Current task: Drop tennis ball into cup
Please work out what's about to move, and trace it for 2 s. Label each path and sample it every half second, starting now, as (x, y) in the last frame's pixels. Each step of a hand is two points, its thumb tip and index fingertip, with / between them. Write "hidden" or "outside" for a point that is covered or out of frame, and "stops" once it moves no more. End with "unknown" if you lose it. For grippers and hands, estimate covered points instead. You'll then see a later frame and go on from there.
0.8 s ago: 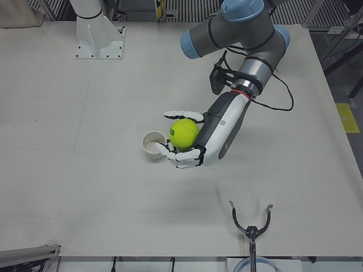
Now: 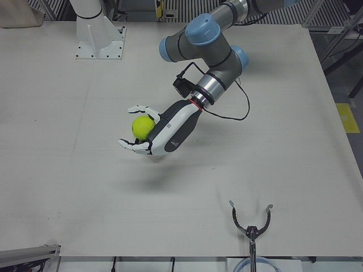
yellow tennis ball: (144, 128) (149, 135) (154, 142) (157, 146) (157, 146)
five-fingered robot hand: (128, 110)/(119, 141) (125, 109)/(119, 150) (123, 108)/(120, 159) (124, 110)/(126, 178) (128, 117)/(140, 212)

